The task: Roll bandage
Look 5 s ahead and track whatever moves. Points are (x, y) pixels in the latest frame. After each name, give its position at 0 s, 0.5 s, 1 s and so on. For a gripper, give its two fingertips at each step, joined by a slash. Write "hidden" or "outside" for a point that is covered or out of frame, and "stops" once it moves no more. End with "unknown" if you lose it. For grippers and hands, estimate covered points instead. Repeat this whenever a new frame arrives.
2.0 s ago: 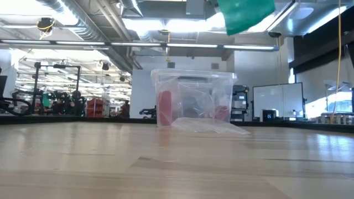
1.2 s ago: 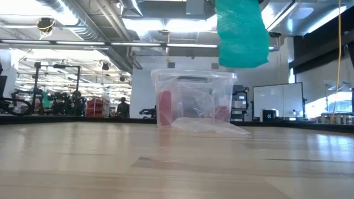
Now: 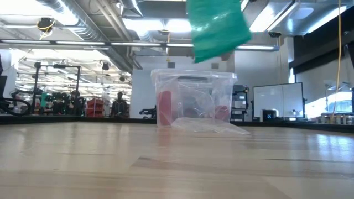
green bandage: (217, 20) (213, 22) (204, 19) (213, 23) (221, 15) (227, 1) hidden hidden hidden (221, 5) (232, 22)
robot's right gripper: outside (227, 3)/(225, 12) outside/(211, 5) (206, 8)/(206, 8) outside outside outside outside outside (212, 17)/(212, 18) (218, 45)/(220, 53)

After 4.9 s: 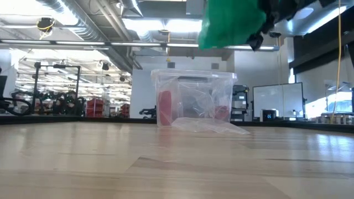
green bandage: (231, 18) (234, 37) (236, 56) (237, 70) (246, 76) (271, 68) (300, 49) (277, 35) (243, 36) (241, 44) (242, 30)
robot's left gripper: outside (215, 40)/(215, 40) (214, 47)/(214, 47) (212, 55)/(212, 55) (218, 64)/(219, 64) (223, 60)/(224, 60) outside outside (206, 8)/(206, 6) (206, 14)/(206, 12) (202, 2)/(203, 0)
robot's right gripper: (216, 38)/(217, 45) (220, 39)/(225, 60) (207, 18)/(216, 44) (219, 50)/(233, 69) (212, 29)/(224, 53) (234, 33)/(247, 55) outside/(234, 14) (282, 6)/(274, 24) (281, 28)/(270, 45) (268, 34)/(259, 49) (243, 9)/(243, 9)

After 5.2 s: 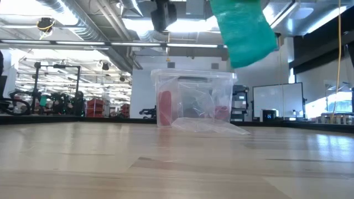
green bandage: (242, 19) (242, 15) (241, 10) (238, 7) (235, 5) (232, 3) (234, 3) (239, 7) hidden hidden hidden

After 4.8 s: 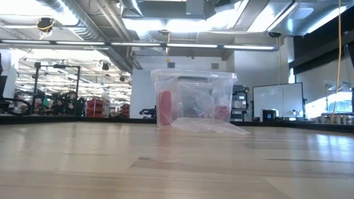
green bandage: hidden hidden hidden hidden hidden (270, 60) (274, 55) (276, 42) (283, 36) hidden hidden
robot's left gripper: outside outside outside outside (253, 50)/(254, 49) (249, 55)/(250, 54) (253, 48)/(254, 47) (254, 27)/(256, 25) outside outside outside
robot's right gripper: outside outside outside (219, 17)/(220, 31) (248, 62)/(242, 83) (212, 42)/(214, 59) (229, 50)/(230, 66) (259, 24)/(250, 53) (283, 2)/(268, 30) outside outside

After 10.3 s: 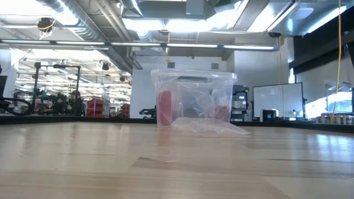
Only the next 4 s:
green bandage: hidden hidden hidden (229, 15) (223, 21) (231, 3) (238, 1) (234, 2) hidden
robot's left gripper: outside outside (208, 22)/(209, 21) (206, 4)/(206, 4) (205, 5)/(205, 4) outside outside outside outside
robot's right gripper: outside outside outside outside/(229, 8) outside/(236, 9) (281, 2)/(270, 13) outside/(260, 14) (254, 0)/(252, 2) outside

